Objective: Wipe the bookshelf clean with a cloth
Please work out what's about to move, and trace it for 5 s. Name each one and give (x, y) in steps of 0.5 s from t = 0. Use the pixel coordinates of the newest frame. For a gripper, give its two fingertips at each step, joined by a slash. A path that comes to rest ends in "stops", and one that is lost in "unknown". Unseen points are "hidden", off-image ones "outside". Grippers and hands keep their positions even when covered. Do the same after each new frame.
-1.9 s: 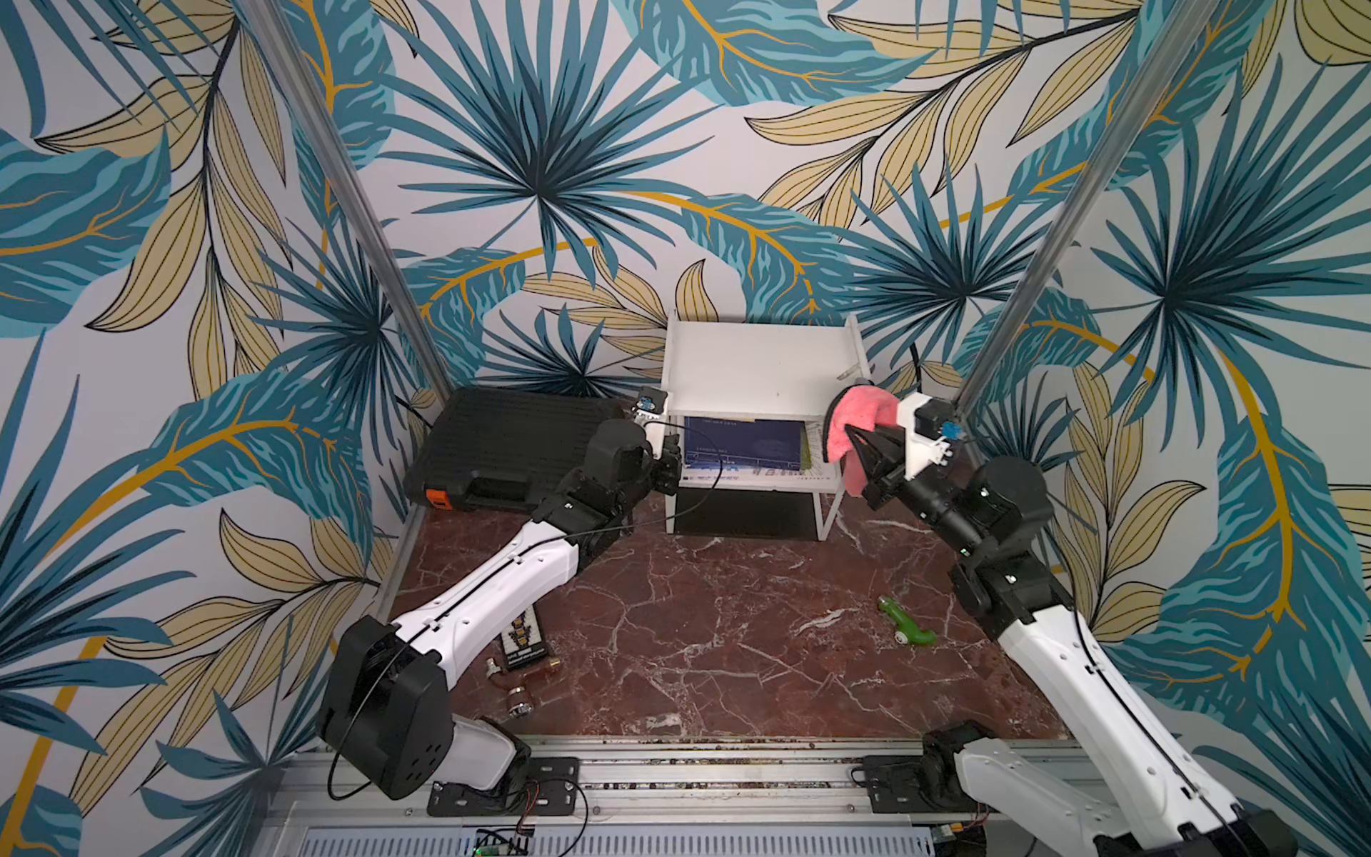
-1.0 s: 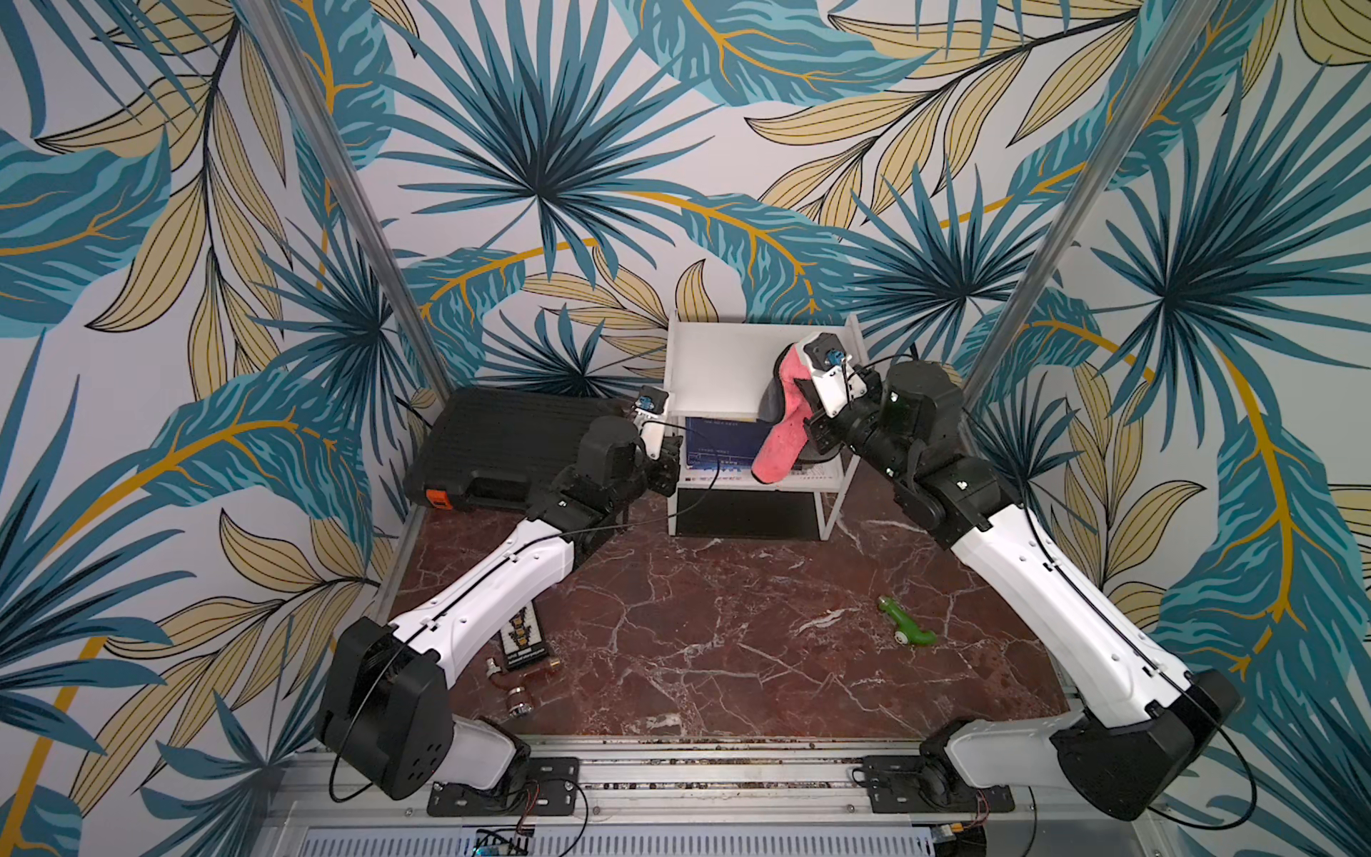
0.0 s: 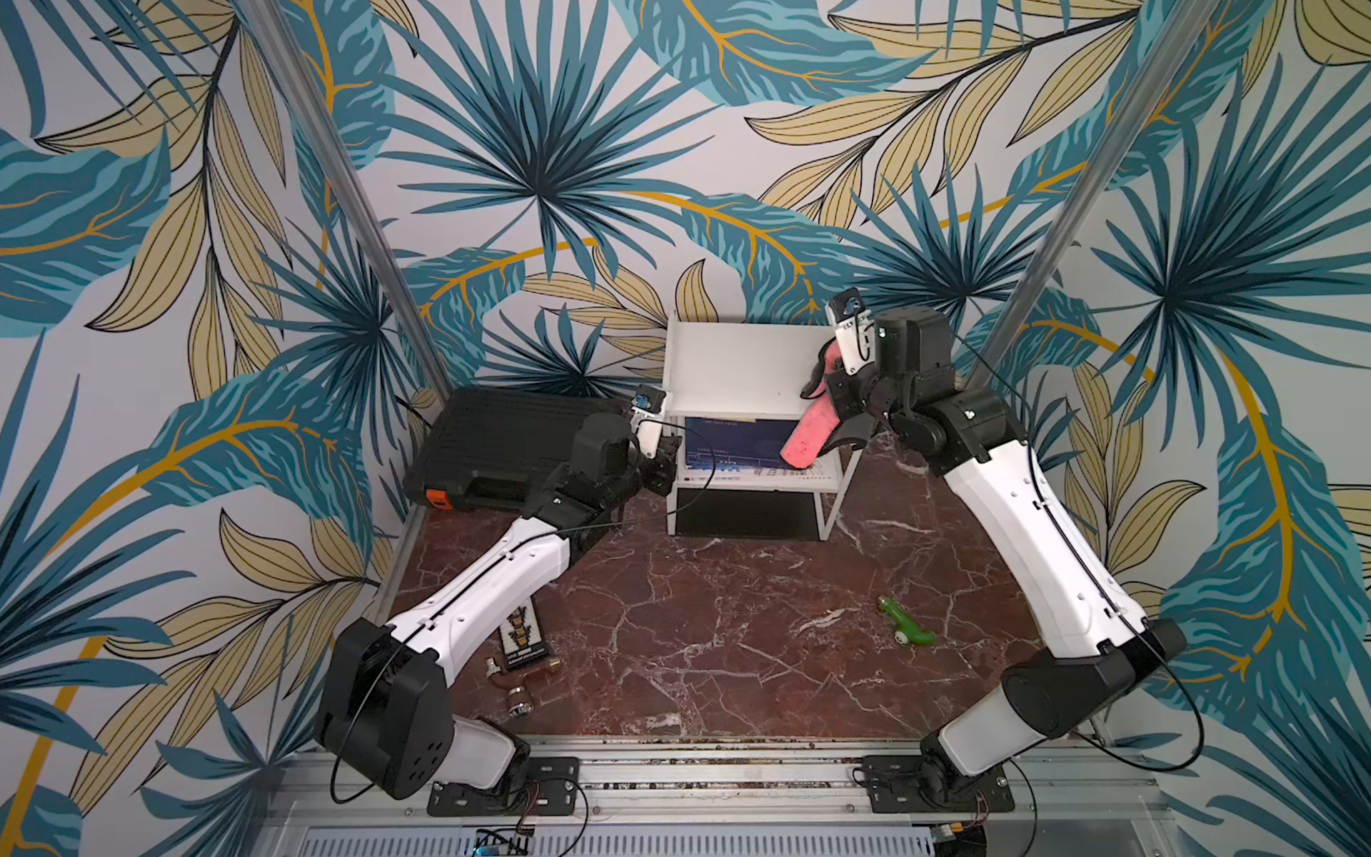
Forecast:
pink and grey cloth: (825, 409) (760, 371) (800, 357) (750, 336) (730, 359) (756, 415) (765, 432) (803, 436) (816, 441) (788, 460) (779, 467)
robot's left gripper: (671, 438)/(676, 440) (670, 437)/(675, 439) (669, 437)/(674, 439) (668, 437)/(673, 439) (670, 438)/(675, 440) (669, 438)/(674, 439) (668, 438)/(674, 440) (669, 438)/(674, 440) (667, 440)/(675, 443) (648, 457)/(688, 483) (763, 476)/(794, 518)
robot's right gripper: (839, 363)/(841, 362) (767, 334)/(769, 333) (826, 329)/(828, 328) (773, 307)/(775, 307) (691, 343)/(692, 342) (710, 399)/(711, 396) (774, 445)/(775, 442) (768, 430)/(770, 428) (811, 456)/(813, 455) (769, 474)/(770, 473) (766, 466)/(767, 465)

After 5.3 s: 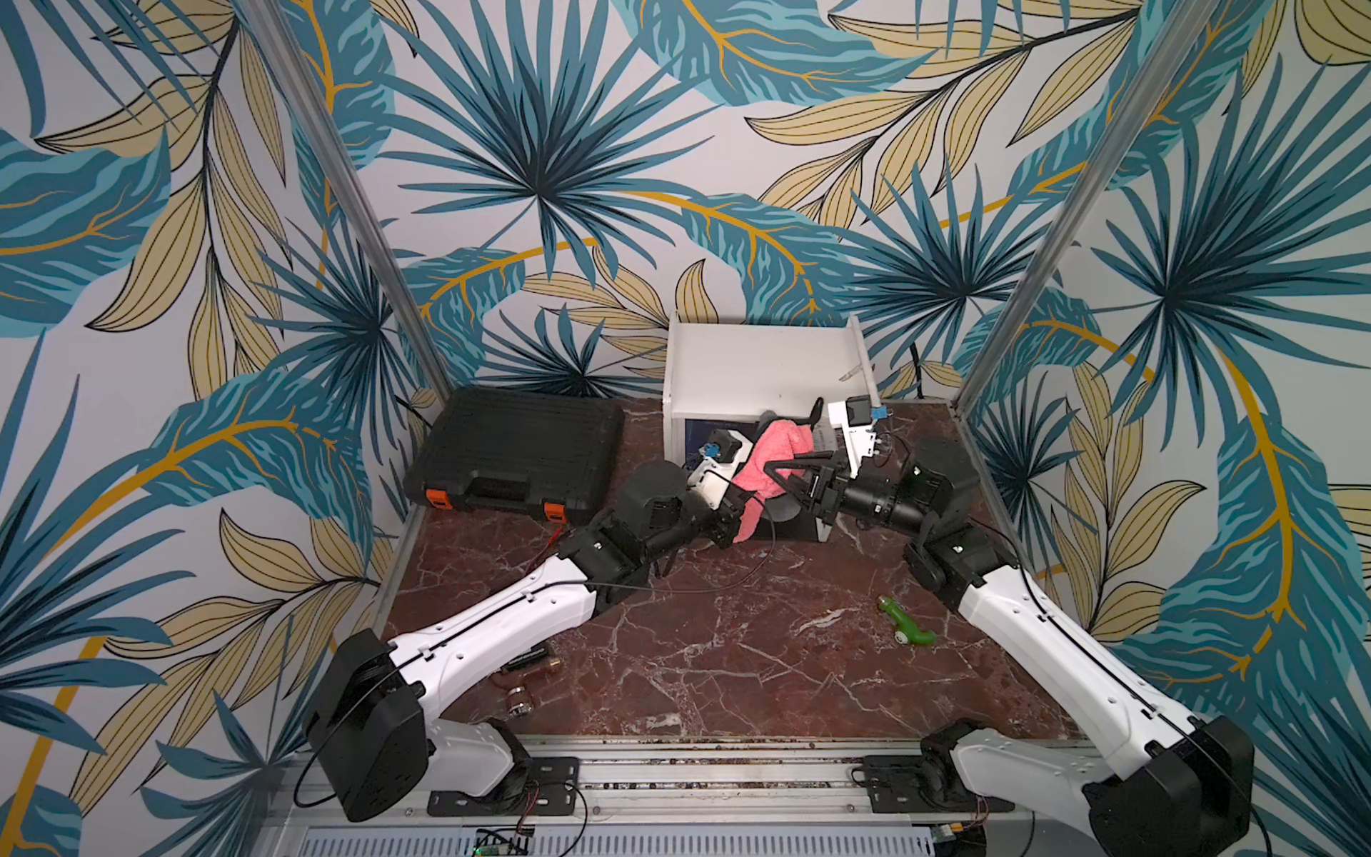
pink and grey cloth: (775, 469) (649, 433) (647, 478) (642, 409) (636, 354) (637, 380) (642, 346) (649, 304) (659, 343) (668, 350) (659, 339)
robot's left gripper: (755, 479)/(758, 481) (602, 469)/(604, 469) (655, 479)/(657, 479) (632, 430)/(634, 430) (663, 341)/(665, 341) (645, 392)/(647, 392) (656, 329)/(657, 329) (661, 289)/(663, 289) (686, 323)/(687, 323) (669, 360)/(671, 360) (615, 374)/(617, 375)
robot's right gripper: (767, 465)/(770, 461) (839, 459)/(881, 452) (840, 443)/(881, 440) (839, 436)/(878, 435) (838, 437)/(860, 434) (838, 440)/(852, 438) stops

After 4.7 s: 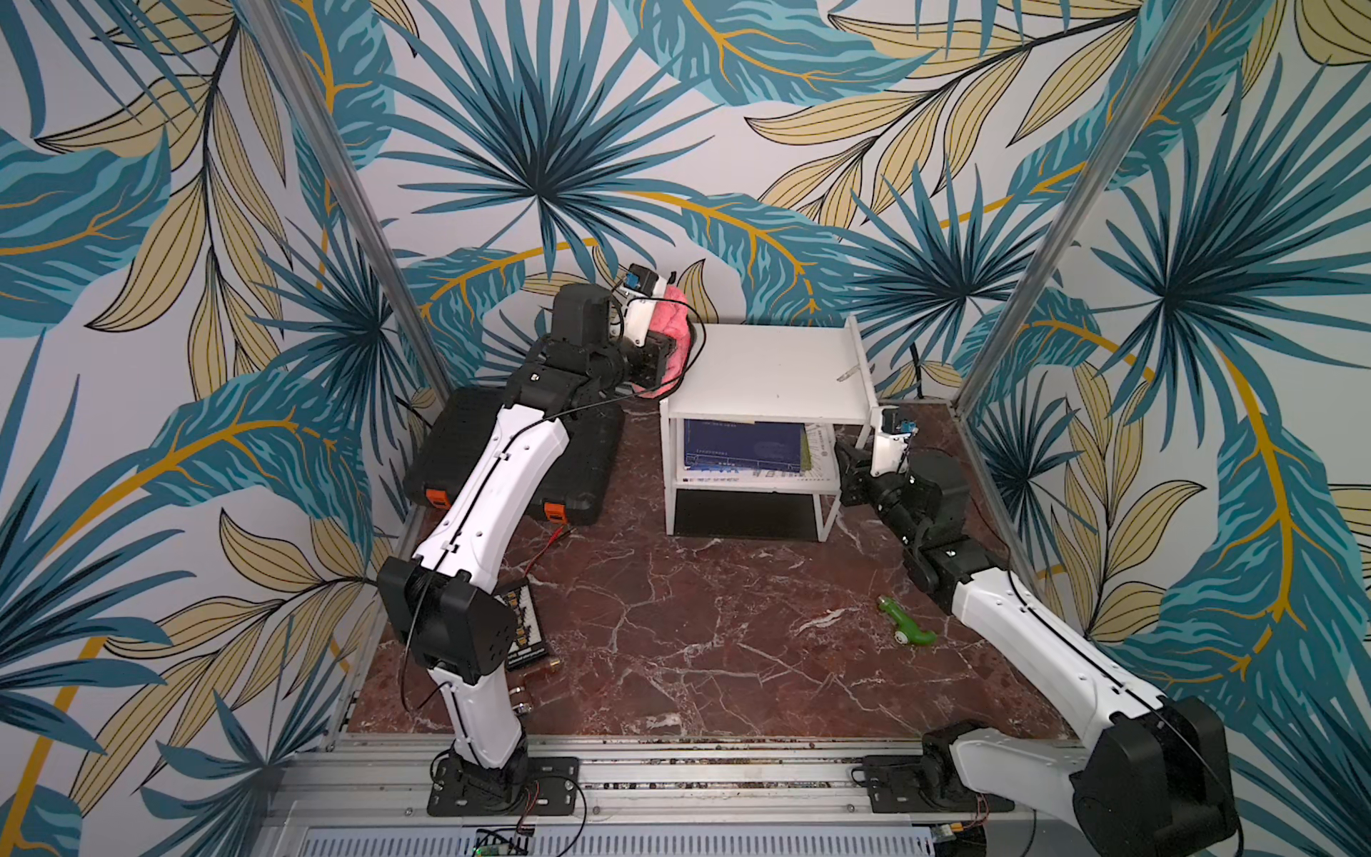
pink and grey cloth: (671, 339) (652, 339) (710, 370) (718, 373) (720, 358) (722, 344) (724, 337) (740, 334) (817, 379) (799, 401) (750, 419)
robot's left gripper: (668, 341)/(670, 342) (629, 344)/(632, 346) (724, 365)/(726, 366) (678, 371)/(680, 372) (700, 371)/(702, 372) (706, 337)/(709, 338) (759, 340)/(761, 340) (718, 320)/(720, 320) (762, 351)/(765, 352) (789, 394)/(791, 396) (728, 424)/(731, 425)

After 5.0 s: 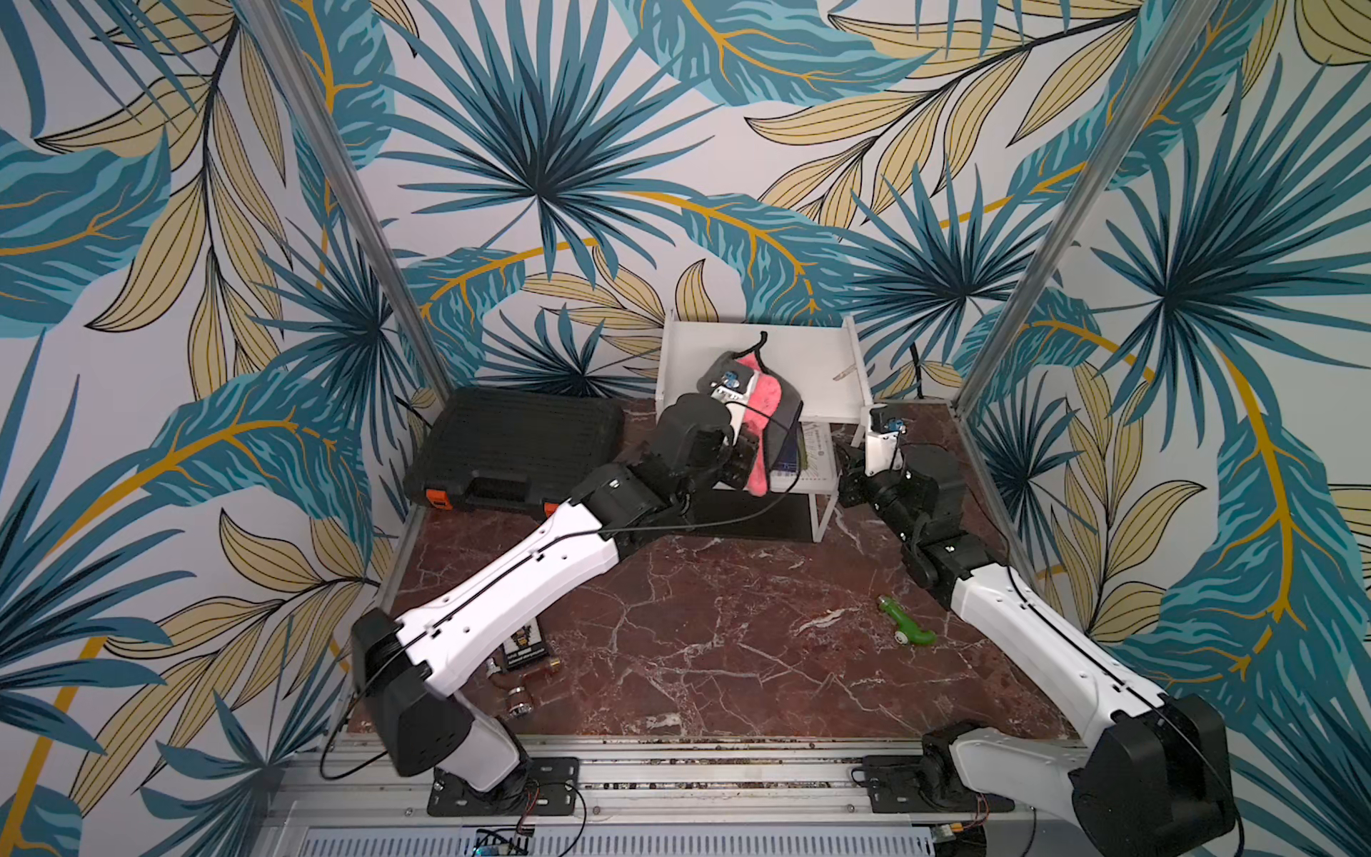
pink and grey cloth: (756, 418) (668, 438) (660, 401) (664, 348) (696, 317) (684, 362) (720, 382) (773, 406) (749, 345) (751, 325) (720, 331)
robot's left gripper: (742, 418)/(744, 419) (647, 440)/(649, 440) (636, 405)/(638, 405) (641, 354)/(644, 354) (673, 324)/(675, 325) (655, 356)/(658, 356) (699, 372)/(701, 372) (782, 425)/(783, 427) (685, 403)/(722, 414) (641, 413)/(687, 426) (660, 423)/(697, 440)
robot's right gripper: (839, 443)/(845, 442) (839, 443)/(845, 442) (839, 443)/(845, 442) (839, 443)/(845, 442) (839, 444)/(845, 442) (839, 444)/(845, 443) (833, 442)/(866, 432) (782, 452)/(801, 409) (780, 369)/(782, 366) (719, 340)/(722, 339) (749, 344)/(752, 342)

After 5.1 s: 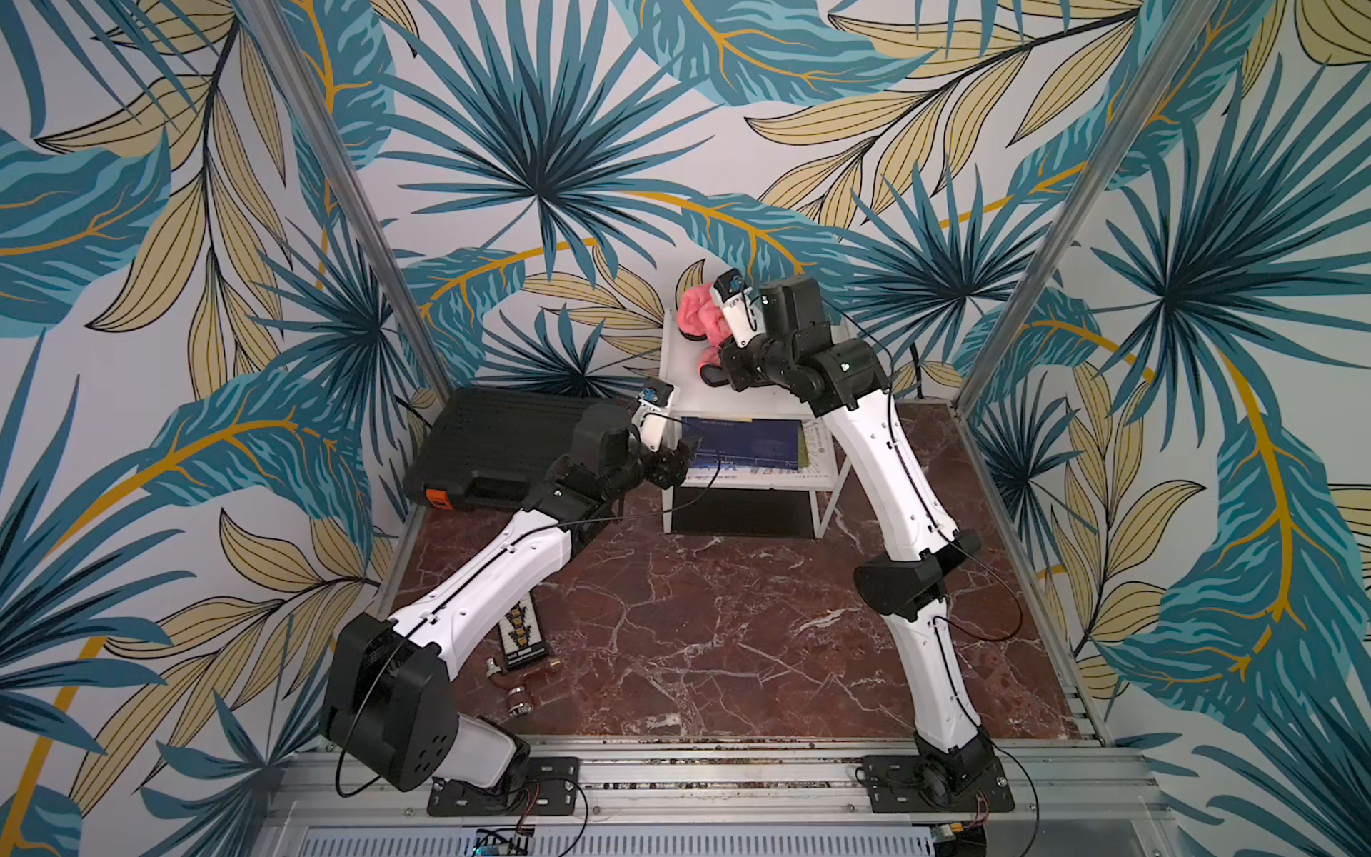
pink and grey cloth: (707, 332) (803, 349) (748, 373) (733, 382) (814, 409) (883, 481) (885, 503) (895, 529) hidden (966, 553) (969, 567)
robot's left gripper: (664, 422)/(700, 440) (665, 433)/(697, 451) (658, 438)/(692, 456) (658, 436)/(692, 453) (666, 430)/(685, 440) (663, 439)/(669, 442) (665, 446)/(670, 448) (663, 445)/(668, 448) (598, 452)/(646, 465) (472, 538)/(534, 518) (504, 523)/(558, 518)
robot's right gripper: (725, 345)/(728, 343) (812, 361)/(814, 359) (761, 389)/(763, 387) (732, 393)/(735, 390) (819, 427)/(821, 425) (907, 485)/(910, 485) (909, 526)/(912, 526) (918, 523)/(921, 523) (939, 513)/(999, 539) (945, 515)/(994, 547) (930, 537)/(983, 566)

